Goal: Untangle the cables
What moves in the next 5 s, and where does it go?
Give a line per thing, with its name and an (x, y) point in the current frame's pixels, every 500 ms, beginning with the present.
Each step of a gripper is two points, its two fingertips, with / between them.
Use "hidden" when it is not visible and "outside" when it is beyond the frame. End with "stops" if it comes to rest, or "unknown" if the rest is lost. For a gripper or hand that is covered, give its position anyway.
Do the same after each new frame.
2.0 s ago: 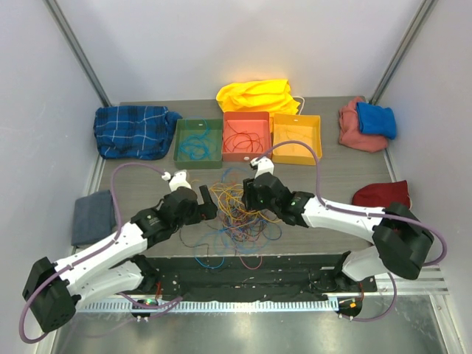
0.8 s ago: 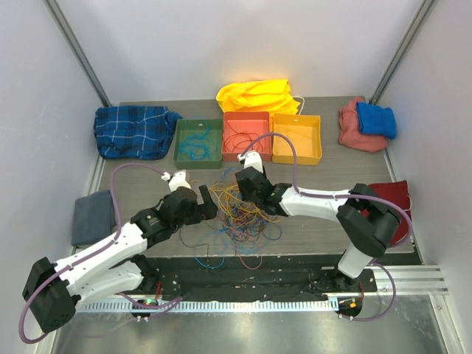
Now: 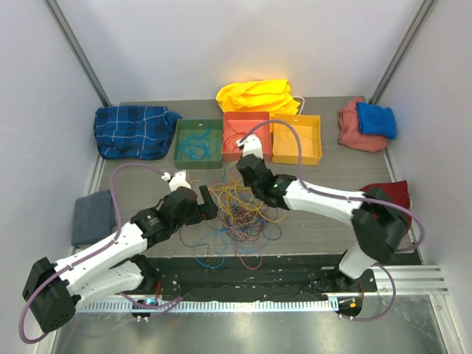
yellow cable: (238, 194) (254, 155) (276, 126) (308, 80) (300, 95) (302, 89) (299, 122) (297, 138) (296, 142) stops
robot's left gripper: (193, 213)/(216, 207) (193, 212)/(217, 206) (195, 205)/(219, 200) (196, 204)/(220, 199) (197, 208)/(220, 203) (196, 209)/(218, 205) (195, 211)/(218, 206) (195, 212)/(218, 207) (196, 212)/(219, 208) (198, 213)/(220, 208) (187, 206)/(209, 198)
robot's right gripper: (250, 168)/(250, 168) (276, 94)/(276, 94) (307, 61)/(307, 61) (348, 23)/(348, 23) (340, 32)/(340, 32) (335, 37)/(335, 37) (317, 78)/(317, 78) (311, 116)/(311, 116) (302, 127)/(319, 131) (259, 183)/(274, 181) (239, 192)/(253, 188)

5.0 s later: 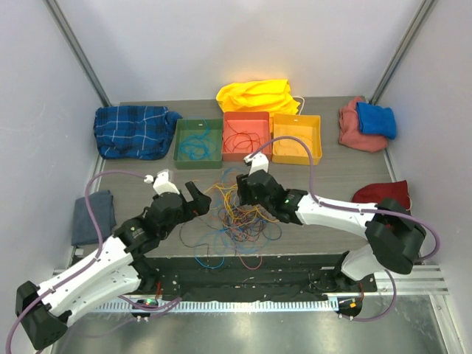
yellow cable: (248, 204) (246, 204) (245, 202) (244, 201) (242, 200) (242, 200) (248, 168) (264, 136) (296, 125) (314, 123) (309, 104)
robot's left gripper: (187, 206)/(209, 198) (186, 209)/(209, 202) (185, 211)/(208, 203) (186, 212)/(209, 204) (188, 211)/(211, 204) (186, 212)/(208, 203) (183, 212)/(205, 203) (188, 211)/(210, 203) (192, 211)/(214, 203) (198, 211)/(219, 204) (205, 209)/(226, 203)
robot's right gripper: (239, 192)/(253, 188) (234, 195)/(248, 188) (227, 186)/(241, 180) (229, 177)/(243, 171) (228, 175)/(243, 170) (216, 196)/(229, 190) (231, 171)/(231, 171) (295, 89)/(295, 89) (324, 46)/(324, 46) (333, 61)/(333, 61) (341, 19)/(341, 19)

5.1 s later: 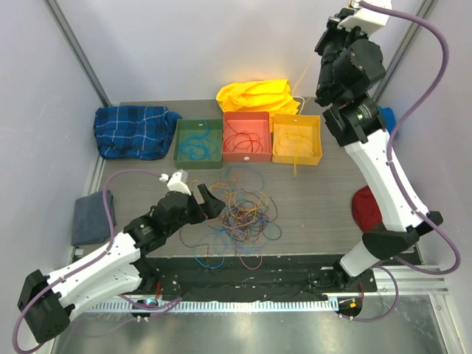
yellow cable: (305, 96) (310, 89) (305, 121) (302, 135) (301, 138) (301, 138) (302, 139) stops
robot's right gripper: (339, 15)/(339, 15) (352, 4)/(352, 4) (320, 70)/(320, 70) (311, 113)/(311, 113) (292, 123)/(310, 126) (298, 113)/(298, 113) (295, 137)/(296, 137) (288, 141)/(290, 141) (292, 137)/(305, 136) (299, 152)/(313, 150) (261, 170)/(275, 167)

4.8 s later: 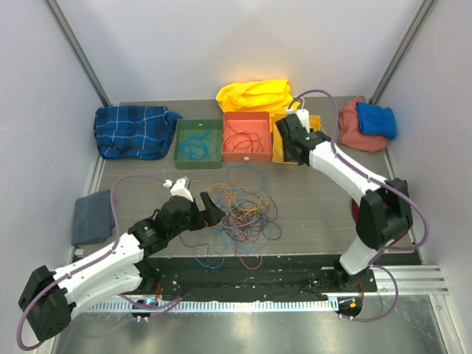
yellow cable: (229, 201) (229, 201) (229, 201) (229, 201) (229, 201) (229, 201) (236, 190) (244, 177) (267, 158) (270, 160) (270, 161)
robot's left gripper: (202, 217)/(223, 212) (181, 215)/(203, 206) (167, 217)/(189, 206) (164, 218)/(187, 207) (164, 219)/(187, 207) (164, 219)/(186, 208) (164, 220)/(187, 208) (174, 216)/(196, 205) (197, 206)/(219, 199) (237, 178)/(257, 185) (216, 186)/(237, 192)
robot's right gripper: (292, 157)/(306, 156) (244, 196)/(257, 191) (210, 190)/(221, 184) (207, 195)/(217, 188) (210, 186)/(220, 178) (210, 177)/(215, 172) (220, 167)/(220, 167) (261, 108)/(261, 108) (315, 95)/(315, 95) (294, 112)/(294, 112) (295, 114)/(295, 114)

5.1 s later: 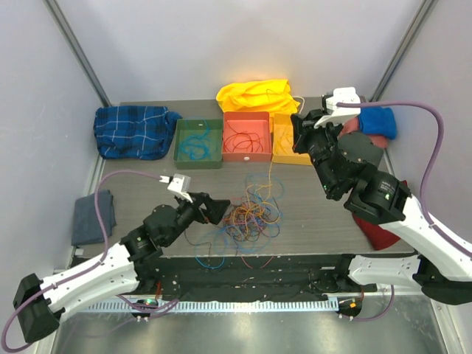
yellow cable: (270, 161) (268, 162) (260, 159) (231, 134) (239, 113) (257, 116) (276, 112) (288, 121) (292, 126) (293, 132) (295, 138)
robot's left gripper: (209, 195)/(229, 201) (231, 205)/(251, 219) (251, 197)/(251, 197) (219, 105)/(220, 105) (237, 100)/(237, 101) (262, 107)/(262, 107) (279, 91)/(279, 91) (296, 102)/(296, 102) (311, 104)/(311, 104) (299, 110)/(300, 110) (284, 118)/(303, 116)
robot's right gripper: (294, 114)/(294, 114) (286, 116)/(286, 116) (290, 121)/(290, 121) (269, 141)/(290, 137) (258, 158)/(277, 153) (304, 152)/(320, 153) (326, 155)/(342, 158) (327, 158)/(343, 161) stops

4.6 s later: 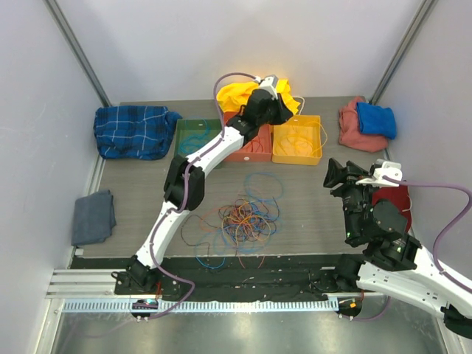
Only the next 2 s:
robot's left gripper: (293, 114)/(293, 114) (285, 119)/(305, 118) (293, 135)/(314, 137) (269, 142)/(291, 145) (222, 161)/(247, 163)
robot's right gripper: (329, 158)/(346, 161) (327, 157)/(345, 160) (326, 157)/(343, 160) (313, 154)/(330, 156) (299, 153)/(316, 155)

